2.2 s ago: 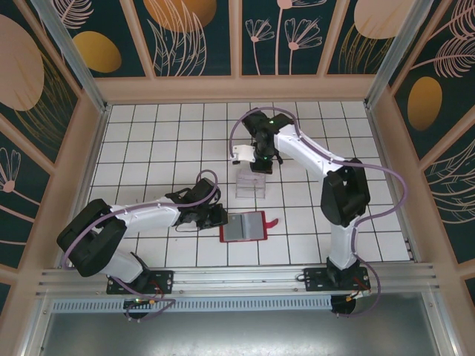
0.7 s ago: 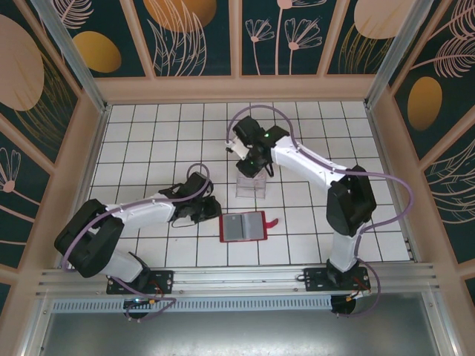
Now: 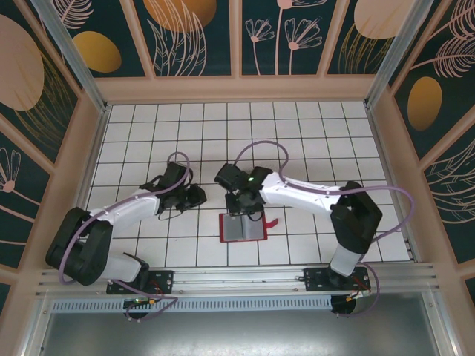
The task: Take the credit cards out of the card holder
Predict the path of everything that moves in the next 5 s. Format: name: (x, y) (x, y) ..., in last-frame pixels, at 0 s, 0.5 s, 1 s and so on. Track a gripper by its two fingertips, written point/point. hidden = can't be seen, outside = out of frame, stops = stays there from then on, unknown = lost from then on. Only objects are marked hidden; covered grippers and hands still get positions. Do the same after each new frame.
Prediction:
red card holder: (243, 227) (243, 227) (243, 227) (240, 226) (235, 226) (234, 227) (234, 228) (236, 228) stops
robot's left gripper: (200, 200)/(204, 198) (190, 202)/(194, 200) (191, 204)/(195, 202) (193, 203)/(196, 201) (210, 213)/(213, 212) (227, 221)/(230, 220) (235, 219)/(239, 219) (247, 227)/(250, 226) (251, 222)/(255, 221) (229, 207)/(233, 206) (219, 220)/(223, 219)
robot's right gripper: (233, 209)/(239, 208) (224, 220)/(232, 219) (225, 223)/(232, 222) (229, 222)/(229, 222) (227, 216)/(227, 216) (233, 220)/(234, 220) (243, 209)/(249, 211) (259, 201)/(265, 203) (259, 205)/(265, 207) (252, 206)/(256, 208) (240, 215)/(241, 216)

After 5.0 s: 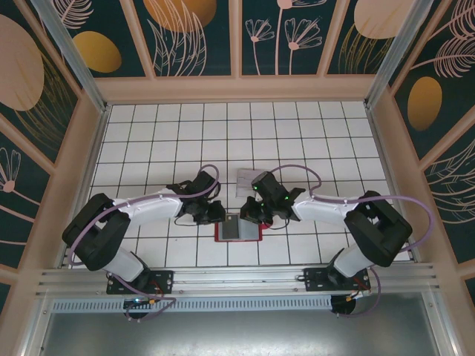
robot's right gripper: (240, 215)/(241, 215) (238, 220)/(240, 220) (237, 221)/(239, 222) (237, 222)/(239, 223) (238, 222)/(238, 223) (244, 226)/(244, 226) stops

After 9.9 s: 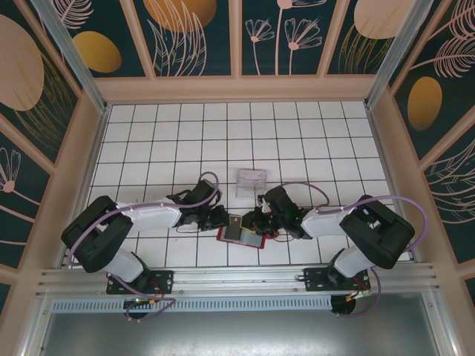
robot's left gripper: (225, 224)/(228, 224) (225, 224)/(228, 224) (225, 224)/(228, 224) (220, 228)/(224, 227) (214, 234)/(218, 233) (217, 234)/(220, 233) (217, 234)/(221, 233) (217, 234)/(221, 233) (217, 234)/(221, 233) (215, 231)/(221, 230) (216, 228)/(224, 226)

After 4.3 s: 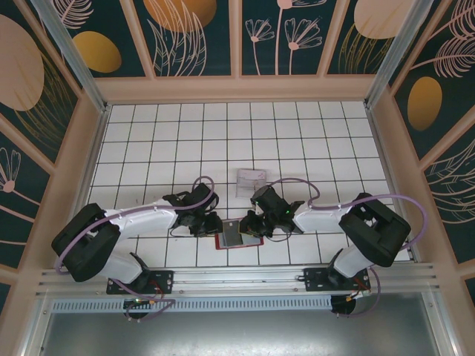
black credit card: (232, 233) (232, 233) (233, 233) (233, 233) (233, 233) (235, 233) (241, 228) (250, 217) (255, 204) (253, 187) (251, 179)
robot's left gripper: (215, 232)/(220, 231) (216, 228)/(222, 226) (216, 231)/(223, 229) (216, 231)/(221, 229) (216, 230)/(221, 229) (216, 230)/(221, 229) (217, 230)/(222, 229) (217, 230)/(223, 229) (216, 226)/(223, 224) (215, 223)/(223, 222) (215, 219)/(223, 218)
robot's right gripper: (239, 229)/(241, 230) (239, 229)/(241, 230) (238, 230)/(240, 230) (240, 229)/(242, 229) (236, 229)/(241, 230) (238, 229)/(239, 230) (244, 227)/(245, 228) (255, 220)/(255, 220) (259, 188)/(259, 188) (259, 181)/(260, 181) (254, 174)/(254, 174)

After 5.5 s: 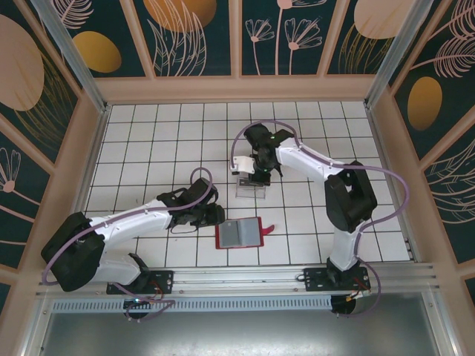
robot's left gripper: (214, 219)/(222, 218) (212, 220)/(220, 219) (209, 217)/(216, 215) (202, 208)/(209, 206) (192, 199)/(198, 196) (189, 199)/(196, 196) (189, 199)/(196, 196) (194, 201)/(200, 198) (203, 205)/(209, 203) (203, 205)/(208, 203) (207, 207)/(211, 205)
robot's right gripper: (251, 178)/(251, 178) (251, 183)/(251, 179) (249, 170)/(249, 166) (243, 184)/(247, 182) (224, 213)/(229, 211) (222, 229)/(230, 226) (222, 231)/(228, 229) (225, 229)/(226, 229) (235, 229)/(244, 226) (226, 232)/(247, 227) (234, 229)/(253, 225)

